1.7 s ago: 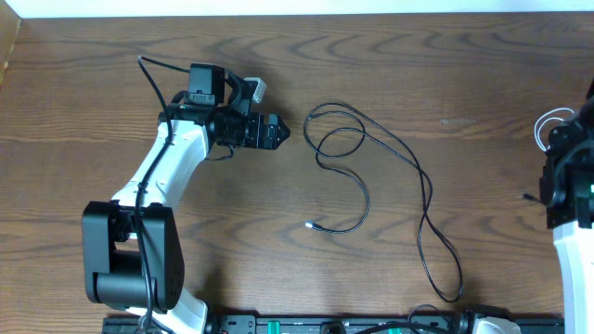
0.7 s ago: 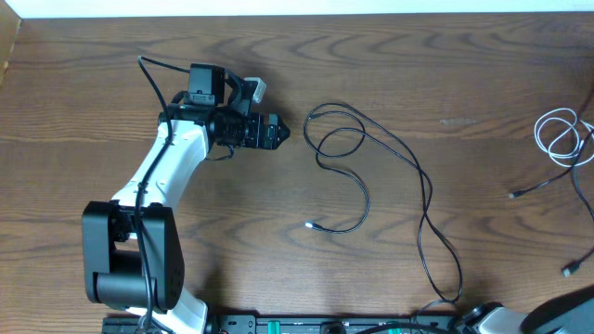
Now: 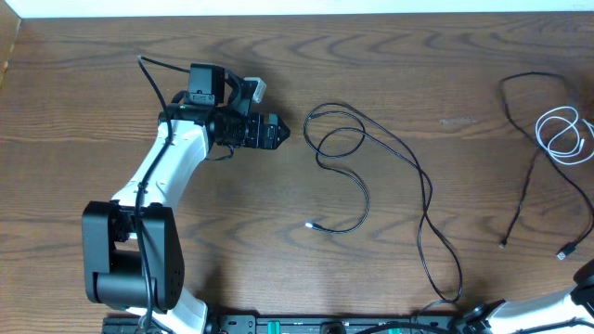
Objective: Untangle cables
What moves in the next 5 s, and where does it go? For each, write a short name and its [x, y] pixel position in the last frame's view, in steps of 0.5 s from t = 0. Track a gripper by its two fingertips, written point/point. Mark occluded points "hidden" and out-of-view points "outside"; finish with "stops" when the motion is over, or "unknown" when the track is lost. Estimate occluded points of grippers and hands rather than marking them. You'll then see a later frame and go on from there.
short black USB cable: [543, 153] [516, 159] [488, 166] [482, 168] stops
right gripper: outside outside [477, 114]/[477, 119] [431, 126]/[432, 130] [390, 137]/[391, 143] [415, 135]/[417, 150] [406, 146]/[408, 157] [399, 144]/[401, 152] [395, 136]/[396, 143] [391, 129]/[391, 135] [394, 148]/[395, 154]

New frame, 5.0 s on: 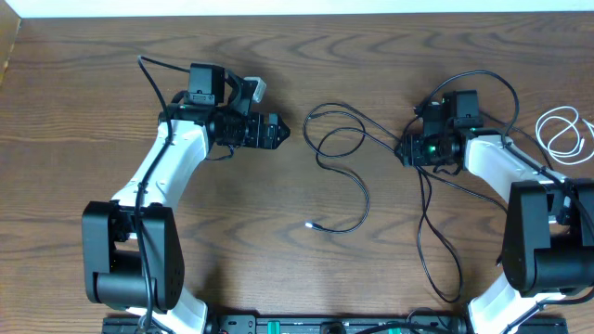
long black cable: [379, 182] [389, 181] [400, 181] [398, 178] [365, 180] [345, 183] [338, 185] [331, 187] stops
short black USB cable: [481, 169] [496, 172] [510, 174] [510, 182] [481, 181] [463, 177] [455, 175] [448, 174] [485, 188] [525, 202] [526, 199]
coiled white cable: [564, 135] [565, 137] [566, 138] [570, 143] [565, 144] [563, 143] [563, 144] [563, 145] [566, 146] [569, 147] [569, 150]
right gripper: [394, 148]/[395, 154] [416, 150]/[417, 155] [438, 151]/[438, 156] [440, 154]/[440, 158] [402, 153]/[403, 158] [383, 155]/[383, 160] [377, 158]/[378, 163] [371, 162]/[372, 166] [422, 157]/[422, 162] [476, 154]/[474, 160] [488, 169]/[484, 177]

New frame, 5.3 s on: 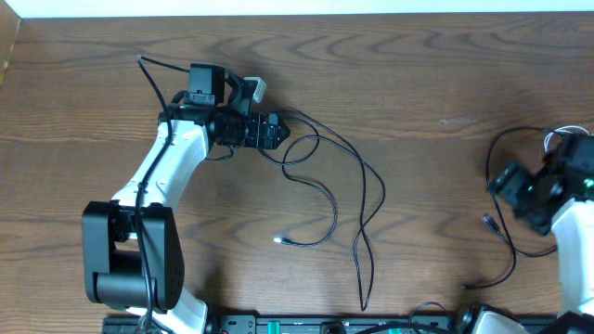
short black USB cable: [527, 197] [527, 197] [527, 197] [527, 195] [526, 194] [524, 193] [521, 189] [519, 184] [517, 176] [521, 174] [524, 172]
coiled white cable: [569, 152] [569, 152] [569, 152] [569, 152] [569, 151] [569, 151] [569, 151] [570, 152] [574, 155] [578, 153] [582, 152]
right gripper: [497, 179]/[490, 188] [488, 209]/[482, 217] [490, 216]/[486, 222] [488, 218]/[485, 224] [481, 220]/[477, 228] [473, 223]/[470, 230] [471, 226]/[468, 231] [477, 215]/[474, 221] [479, 187]/[476, 193] [499, 158]/[495, 166] [519, 129]/[513, 140]

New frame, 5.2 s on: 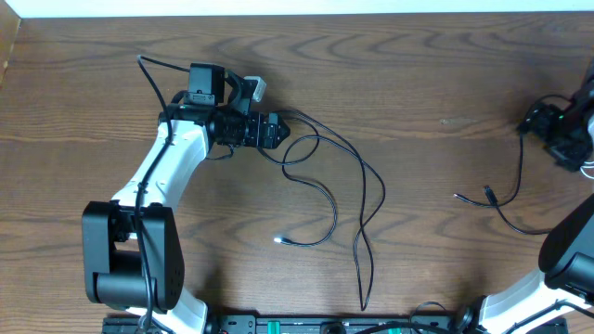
long black cable: [329, 187] [329, 187] [329, 187] [329, 187] [329, 187] [328, 186] [325, 185] [325, 185] [325, 185] [323, 183] [321, 172]
left gripper: [290, 131]/[290, 135] [313, 149]/[310, 159] [336, 167]/[331, 183] [360, 181]/[353, 204] [372, 178]/[372, 210] [365, 177]/[373, 204] [365, 177]/[372, 199] [370, 171]/[383, 209] [370, 179]/[381, 217] [367, 191]/[371, 204] [366, 139]/[370, 142]
right gripper: [525, 119]/[519, 131] [486, 124]/[479, 137] [446, 129]/[439, 143] [414, 134]/[407, 148] [414, 134]/[407, 148] [413, 134]/[406, 148] [412, 134]/[404, 147] stops

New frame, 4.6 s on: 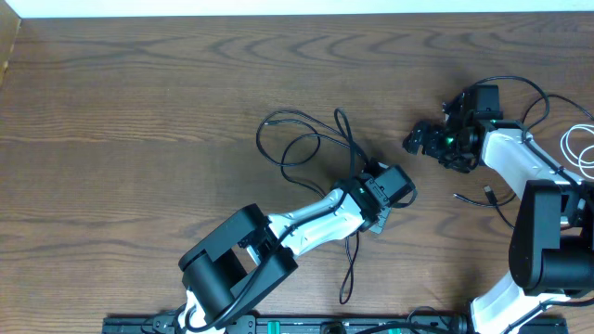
long black cable: [323, 182] [320, 170] [325, 128] [311, 126] [316, 133] [326, 152] [353, 168] [362, 166] [346, 146] [351, 150] [351, 147]
left gripper: [367, 194]/[369, 199] [366, 125]/[370, 128] [313, 39]/[317, 40] [305, 37]/[310, 38] [304, 39]/[310, 40] [319, 60]/[325, 61] [354, 84]/[359, 87] [363, 87]/[369, 90] [348, 80]/[354, 83] stops
right gripper: [411, 134]/[404, 147] [407, 135]/[400, 147] [383, 140]/[379, 147] [377, 142]/[375, 154] [363, 146]/[361, 165] [361, 145]/[359, 173] [358, 148]/[357, 179] [346, 159]/[348, 185] [339, 168]/[342, 187] [338, 174]/[340, 183] [335, 175]/[336, 180]

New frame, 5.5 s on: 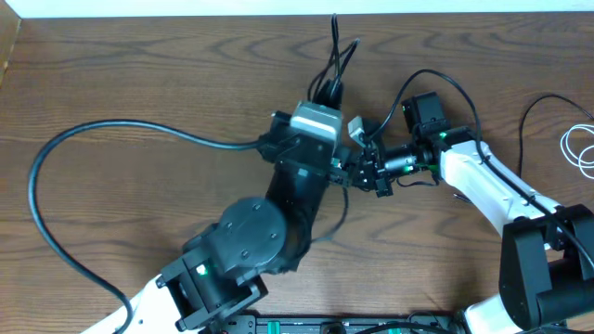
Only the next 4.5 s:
long black cable: [338, 125] [342, 127] [350, 146] [353, 145] [351, 150] [348, 149] [335, 154] [328, 162] [326, 169] [326, 171]
left gripper: [332, 81]/[338, 83] [326, 105]/[331, 107] [332, 130]/[334, 134] [331, 137]/[331, 142] [330, 140]/[330, 145] [316, 143]/[316, 148] [304, 148]/[304, 153] [298, 155]/[297, 160] [296, 161]/[294, 167] [298, 161]/[296, 167]
right gripper: [329, 173]/[330, 178] [345, 161]/[346, 166] [359, 155]/[359, 159] [368, 152]/[368, 156] [368, 152]/[368, 156] [368, 152]/[368, 156] [347, 158]/[349, 163] [330, 169]/[333, 174] [319, 180]/[322, 185] [313, 186]/[319, 195]

